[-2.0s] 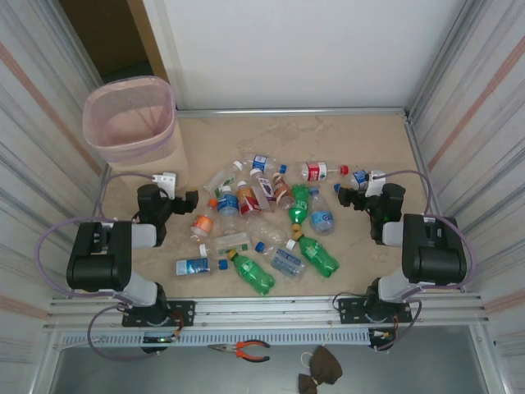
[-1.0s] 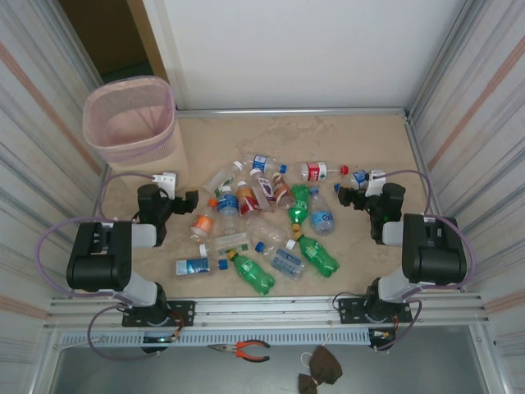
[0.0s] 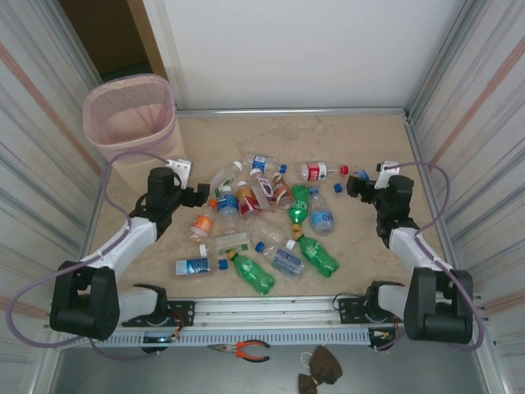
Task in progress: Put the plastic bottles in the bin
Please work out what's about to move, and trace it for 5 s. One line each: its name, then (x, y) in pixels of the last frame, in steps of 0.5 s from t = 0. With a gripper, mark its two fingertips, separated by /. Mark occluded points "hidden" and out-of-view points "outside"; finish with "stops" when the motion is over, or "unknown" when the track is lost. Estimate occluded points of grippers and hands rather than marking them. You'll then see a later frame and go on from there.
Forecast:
clear bottle with orange label and cap: (203, 221) (203, 221) (203, 221) (203, 221) (203, 221) (200, 212) (182, 170) (165, 127) (154, 101) (154, 110) (152, 123)
robot's left gripper: (177, 178)/(204, 185) (194, 188)/(221, 197) (192, 217)/(216, 224) (189, 219)/(210, 224) (195, 222)/(212, 226) (196, 223)/(211, 226) (189, 203)/(204, 207) (173, 143)/(190, 146) (146, 93)/(163, 94) (152, 118)/(166, 117) (150, 132)/(163, 132)
robot's right gripper: (354, 176)/(382, 178) (356, 174)/(384, 180) (351, 178)/(376, 183) (349, 180)/(374, 185) (349, 180)/(374, 186) (348, 181)/(373, 187) (348, 178)/(374, 183) (350, 174)/(377, 179) (349, 170)/(376, 174) (347, 171)/(373, 175) (343, 173)/(370, 176)

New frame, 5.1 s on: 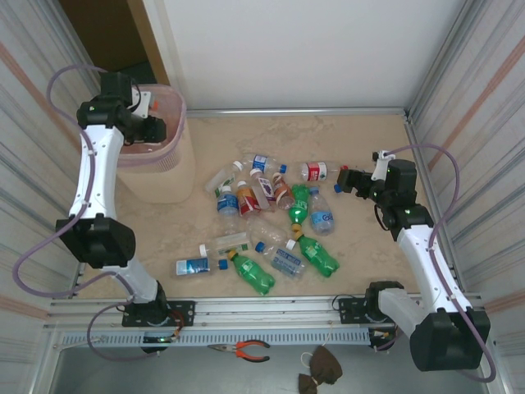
robot's left gripper: (148, 134)/(162, 134) (140, 140)/(152, 142) (146, 160)/(159, 163) (144, 157)/(164, 161) (136, 130)/(159, 134) (148, 112)/(171, 125) (206, 172)/(215, 201) (196, 229)/(198, 256) (183, 250)/(183, 279) (189, 254)/(187, 281) (187, 262)/(186, 286)

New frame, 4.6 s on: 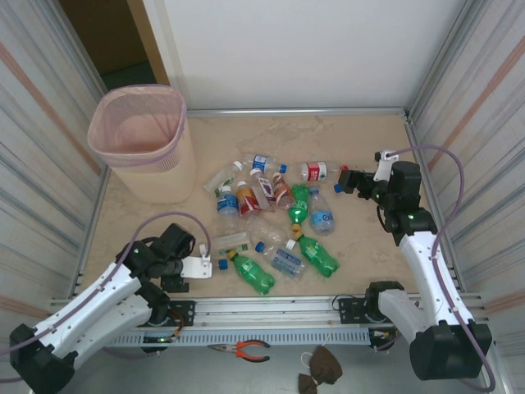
slim bottle with light blue label: (200, 266) (200, 266) (200, 265) (200, 265) (199, 263) (198, 262) (205, 230) (203, 195) (185, 167) (168, 138) (161, 126)
robot's left gripper: (189, 257)/(187, 283) (187, 263)/(186, 286) (189, 259)/(191, 280) (194, 258)/(195, 278) (195, 260)/(197, 276) (194, 262)/(195, 275) (198, 239)/(201, 252) (213, 179)/(223, 190) (201, 115)/(216, 123) (146, 106)/(162, 109) (159, 143)/(173, 146)
robot's right gripper: (344, 172)/(372, 174) (343, 171)/(371, 172) (340, 171)/(367, 171) (341, 169)/(368, 168) (338, 170)/(365, 168) (337, 171)/(365, 168) (341, 171)/(369, 168) (343, 160)/(372, 158) (335, 156)/(365, 153) (319, 155)/(349, 150) (319, 159)/(349, 154)

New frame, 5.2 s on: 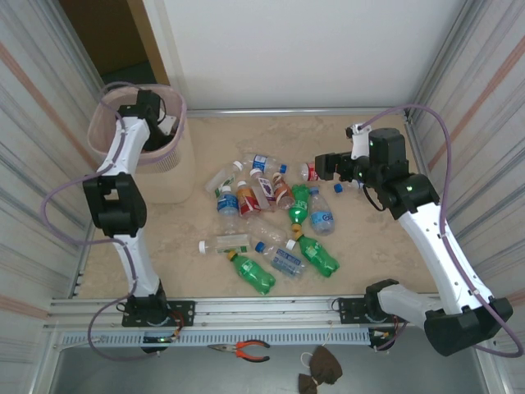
round bottle with dark blue label: (359, 180) (359, 180) (359, 180) (359, 180) (359, 180) (357, 179) (353, 177) (350, 174) (347, 157) (328, 136) (290, 134)
robot's left gripper: (163, 153)/(177, 156) (168, 167)/(186, 168) (162, 149)/(183, 150) (155, 130)/(178, 132) (148, 129)/(174, 132) (142, 120)/(170, 125) (145, 122)/(172, 129) (144, 127)/(171, 134) (156, 125)/(180, 133) (191, 123)/(209, 132) (254, 131)/(272, 144)
robot's right gripper: (319, 159)/(349, 154) (318, 166)/(348, 161) (321, 167)/(351, 164) (348, 160)/(373, 175) (340, 179)/(354, 195) (335, 180)/(343, 195) (336, 182)/(341, 194) (339, 186)/(343, 192) (343, 172)/(349, 177) (316, 159)/(323, 158) (288, 163)/(295, 157)

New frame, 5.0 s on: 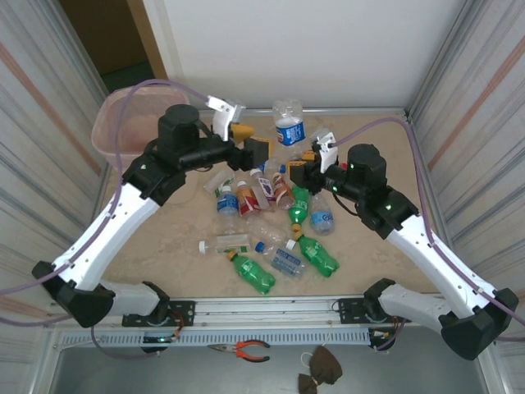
round bottle with dark blue label: (290, 134) (285, 134) (283, 134) (275, 129) (235, 110) (203, 112) (172, 114) (164, 124) hidden hidden hidden
robot's left gripper: (254, 132)/(273, 145) (277, 130)/(293, 143) (282, 130)/(292, 139) (281, 130)/(291, 139) (220, 96)/(233, 103) (147, 93)/(164, 95) (155, 124)/(170, 125) (170, 151)/(182, 151) (175, 170)/(189, 168) (172, 168)/(190, 166) (166, 150)/(183, 148)
robot's right gripper: (288, 163)/(295, 158) (281, 166)/(287, 160) (280, 165)/(287, 159) (277, 169)/(291, 156) (284, 169)/(301, 155) (284, 168)/(301, 154) (284, 167)/(302, 153) (285, 168)/(302, 153) (286, 166)/(303, 153) (287, 161)/(308, 150) (305, 149)/(326, 154)

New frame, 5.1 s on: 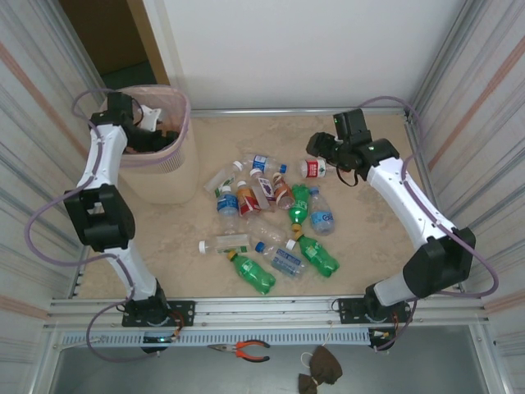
clear bottle with red label and cap: (322, 168) (322, 168) (322, 168) (324, 175) (325, 169) (327, 163) (331, 144) (326, 122) (308, 129) (288, 155) (283, 163)
robot's left gripper: (165, 148)/(183, 146) (161, 143)/(180, 143) (160, 142)/(179, 142) (157, 141)/(176, 140) (158, 141)/(176, 140) (158, 141)/(176, 140) (157, 140)/(175, 140) (146, 121)/(168, 123) (197, 106)/(216, 125) (273, 123)/(279, 153) (290, 137)/(293, 165)
robot's right gripper: (313, 147)/(334, 156) (331, 146)/(341, 168) (321, 149)/(325, 174) (320, 161)/(321, 185) (319, 157)/(319, 176) (319, 158)/(318, 174) (322, 138)/(324, 154) (319, 116)/(329, 122) (293, 145)/(301, 135) (279, 175)/(283, 157) (276, 176)/(279, 158)

